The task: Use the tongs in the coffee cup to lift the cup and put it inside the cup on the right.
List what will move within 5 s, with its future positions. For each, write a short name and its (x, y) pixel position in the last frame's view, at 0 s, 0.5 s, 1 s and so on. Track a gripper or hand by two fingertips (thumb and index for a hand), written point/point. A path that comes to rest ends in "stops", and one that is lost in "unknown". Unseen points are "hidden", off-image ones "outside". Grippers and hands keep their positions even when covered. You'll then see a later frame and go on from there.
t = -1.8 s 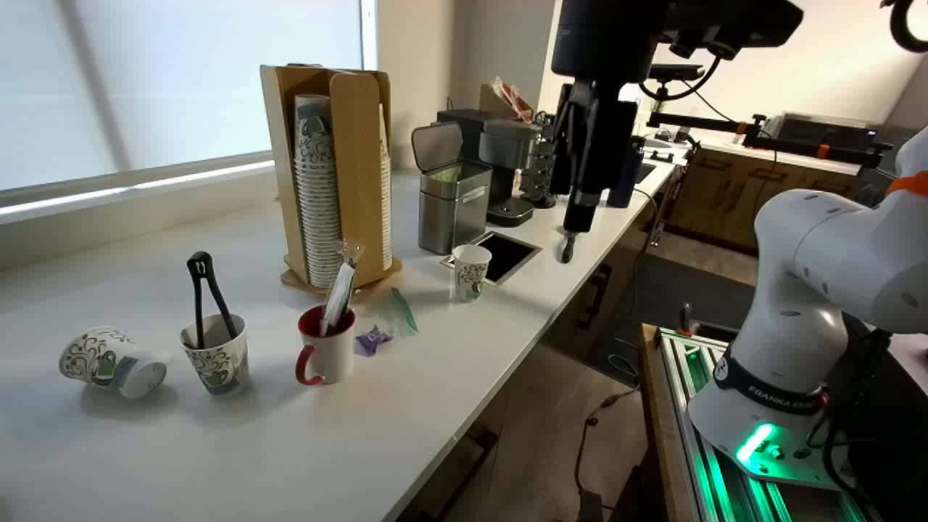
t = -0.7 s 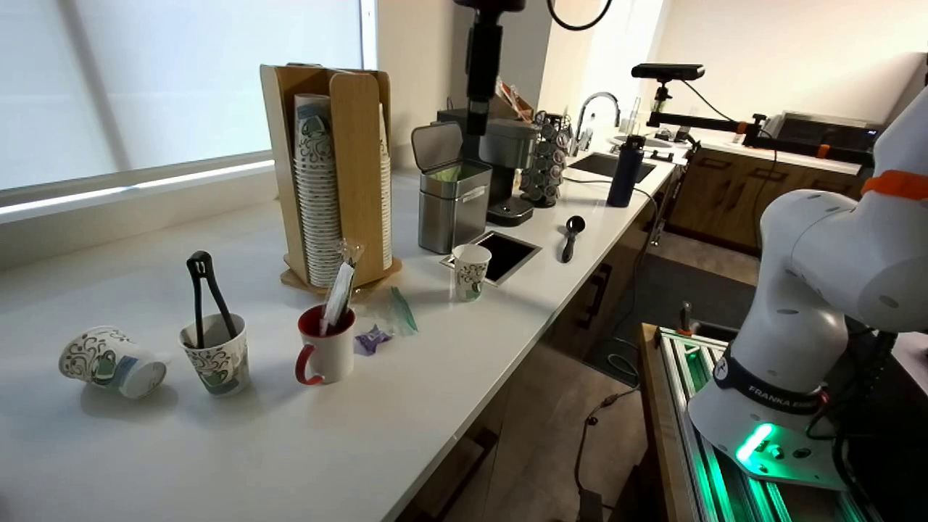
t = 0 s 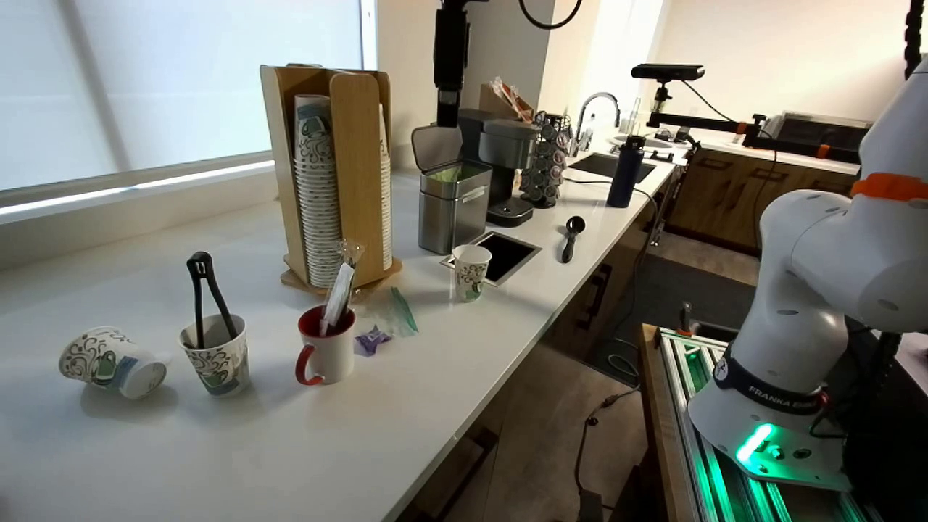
gripper: (451, 107)/(448, 126) (444, 104)/(440, 123) (375, 88)/(364, 99) (326, 109)/(315, 113) (326, 104)/(315, 107) (283, 112)/(276, 125) (246, 140)/(243, 157) (231, 191)/(223, 214) (230, 209)/(221, 233) (224, 242)/(212, 267) (208, 264)/(202, 278)

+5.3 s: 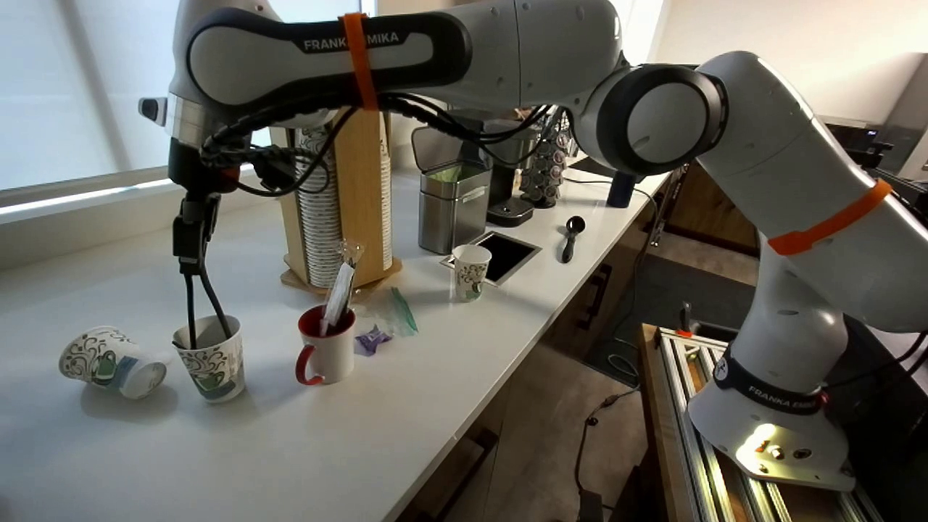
black tongs: (203, 307) (207, 298) (202, 280) (190, 251) (185, 228) (187, 229) (237, 244) (287, 255) (336, 260) (385, 266) (417, 262)
patterned paper coffee cup: (212, 358) (220, 347) (212, 331) (200, 306) (196, 288) (197, 293) (244, 311) (290, 320) (336, 320) (382, 319) (411, 312)
gripper: (196, 266)/(192, 274) (199, 257)/(195, 265) (193, 237)/(188, 245) (181, 204)/(176, 212) (178, 177)/(173, 185) (178, 175)/(175, 183) (214, 182)/(213, 190) (288, 218)/(291, 225) (340, 244)/(344, 251) (384, 228)/(384, 235) (437, 225)/(432, 231)

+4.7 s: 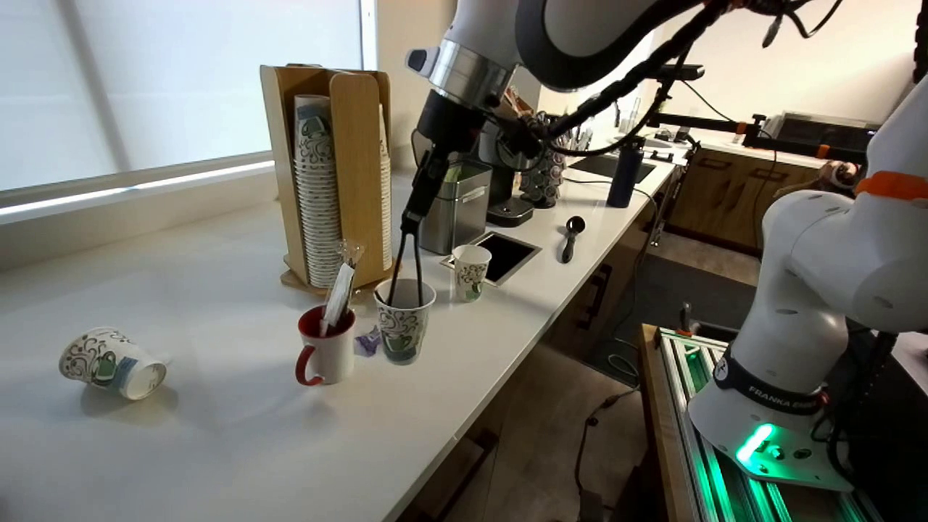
black tongs: (407, 268) (425, 256) (443, 243) (463, 206) (499, 177) (520, 169) (515, 167) (510, 165) (504, 161) (493, 165) (489, 174)
patterned paper coffee cup: (403, 319) (419, 306) (435, 294) (447, 257) (480, 229) (499, 216) (493, 216) (490, 214) (489, 209) (482, 212) (479, 221)
human hand: (837, 168)/(829, 177) outside outside (819, 186)/(809, 191) (797, 184)/(787, 193) (779, 196)/(770, 205) outside outside outside outside outside
gripper: (410, 225)/(408, 232) (454, 220)/(447, 225) (454, 216)/(447, 221) (473, 177)/(465, 178) (513, 153)/(504, 151) (536, 146)/(527, 143) (528, 145)/(519, 142) (526, 144)/(516, 141) (520, 140)/(510, 139) (504, 142)/(493, 140) (501, 153)/(490, 152)

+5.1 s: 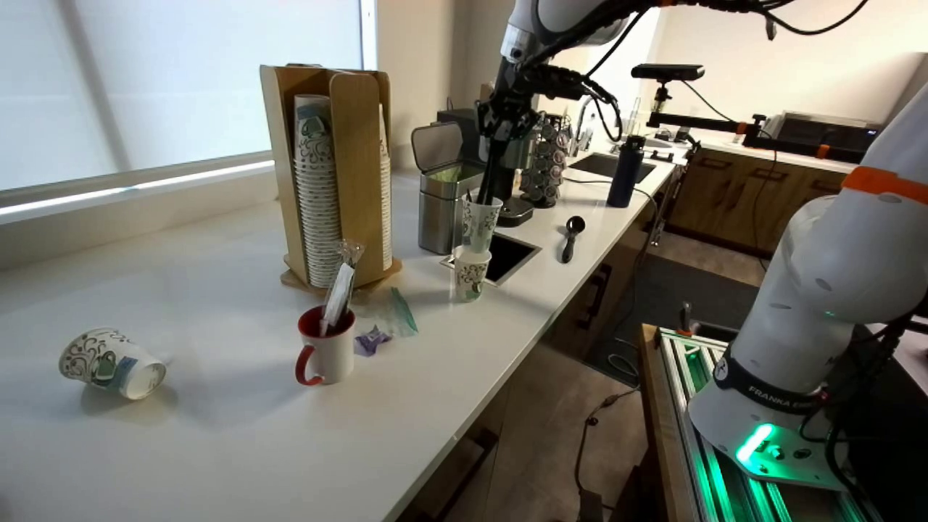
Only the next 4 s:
black tongs: (489, 177) (490, 182) (490, 183) (490, 185) (483, 190) (482, 197) (481, 207) (478, 220) (476, 233)
patterned paper coffee cup: (478, 223) (481, 227) (481, 228) (481, 228) (476, 231) (477, 235) (476, 242) (474, 254) (472, 265)
gripper: (500, 155)/(489, 154) (500, 160)/(489, 159) (501, 159)/(490, 158) (500, 160)/(489, 160) (492, 164)/(481, 164) (492, 170)/(481, 170) (488, 174)/(476, 175) (486, 174)/(475, 175) (496, 171)/(464, 173)

